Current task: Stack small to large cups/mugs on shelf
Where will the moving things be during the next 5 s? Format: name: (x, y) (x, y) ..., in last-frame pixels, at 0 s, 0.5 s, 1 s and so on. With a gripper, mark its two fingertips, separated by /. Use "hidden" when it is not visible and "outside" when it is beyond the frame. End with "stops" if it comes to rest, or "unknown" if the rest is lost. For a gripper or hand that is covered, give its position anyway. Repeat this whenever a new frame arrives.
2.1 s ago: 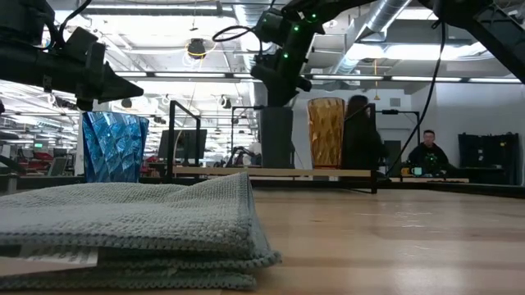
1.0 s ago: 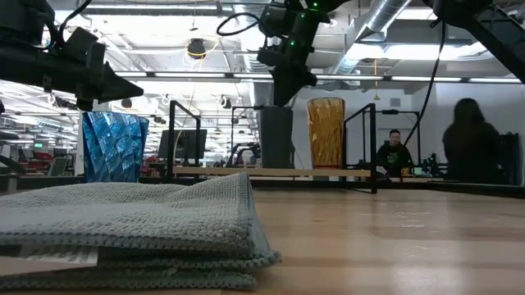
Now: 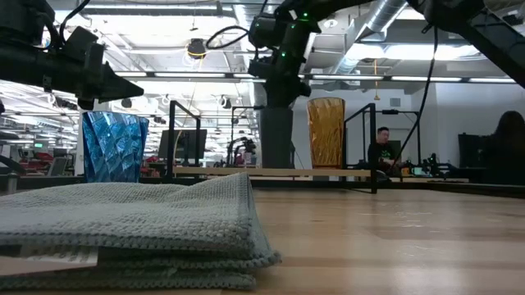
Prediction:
right gripper: (272, 117)/(275, 117) (270, 117)/(274, 117) (269, 117)/(272, 117) (268, 117)/(271, 117) (267, 116)/(271, 116) (268, 99)/(271, 100) (285, 42)/(289, 43) outside (386, 25)/(387, 26) (401, 50)/(403, 49) (408, 74)/(409, 71)

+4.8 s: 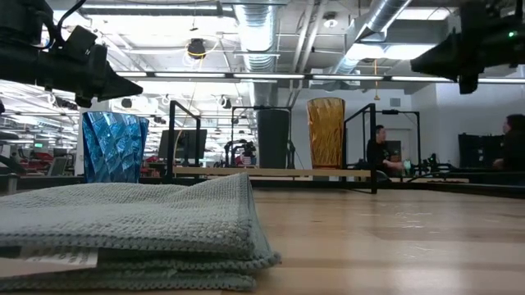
blue textured tumbler: (114, 153) (114, 153) (114, 153) (114, 153) (114, 153) (114, 153) (114, 153) (114, 153) (113, 153) (116, 150) (136, 124)
left gripper: (141, 92)/(142, 90) (142, 93)/(143, 91) (141, 83)/(142, 81) (137, 64)/(138, 63) (134, 63)/(136, 59) (138, 57)/(138, 61) (139, 67)/(139, 76) (133, 95)/(133, 101) (120, 135)/(118, 134) (126, 148)/(123, 145) (139, 125)/(137, 122)
right gripper: (411, 65)/(412, 62) (405, 84)/(405, 81) (402, 92)/(401, 89) stops

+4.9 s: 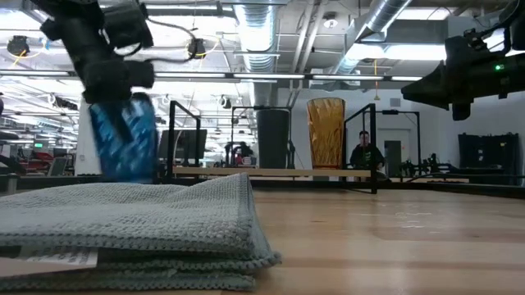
blue textured tumbler: (126, 139) (179, 62) (208, 75) (218, 112) (219, 122) (222, 129) (223, 132) (222, 133) (222, 135) (223, 139) (224, 140)
left gripper: (129, 142)/(126, 138) (180, 58)/(178, 56) (211, 73)/(209, 71) (220, 109)/(218, 107) (215, 118)/(215, 116) (217, 127)/(217, 124) (218, 130)/(218, 127) (219, 130)/(218, 128) (217, 132)/(217, 130) (217, 136)/(217, 134) (220, 138)/(219, 135)

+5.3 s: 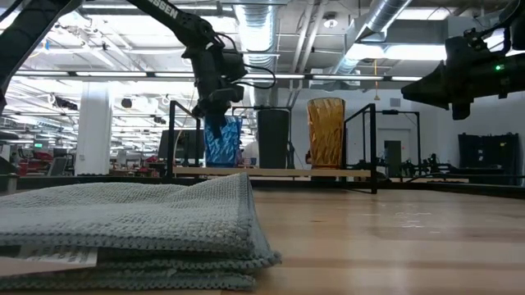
left gripper: (218, 138)/(217, 135) (216, 138)/(220, 135) (216, 138)/(221, 138) (214, 136)/(222, 135) (214, 113)/(227, 113) (245, 45)/(240, 54) (209, 15)/(204, 28) (187, 42)/(181, 54) (165, 69)/(158, 81) (151, 83)/(144, 94) (144, 89)/(137, 99)
right gripper: (402, 93)/(401, 89) (402, 93)/(401, 89) (402, 93)/(401, 89) (402, 93)/(401, 89) (402, 92)/(401, 88) (403, 87)/(402, 84) (408, 49)/(407, 45) (409, 62)/(408, 58) (410, 74)/(409, 71) (409, 81)/(408, 78) (408, 84)/(407, 81)

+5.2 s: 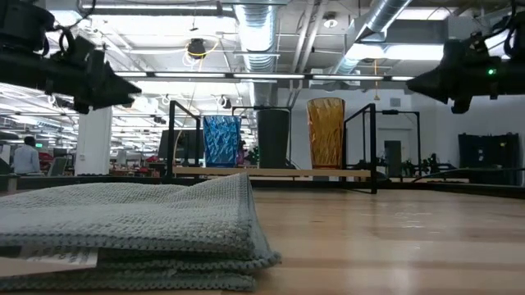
right gripper: (407, 85)/(406, 82) (406, 102)/(405, 98) stops

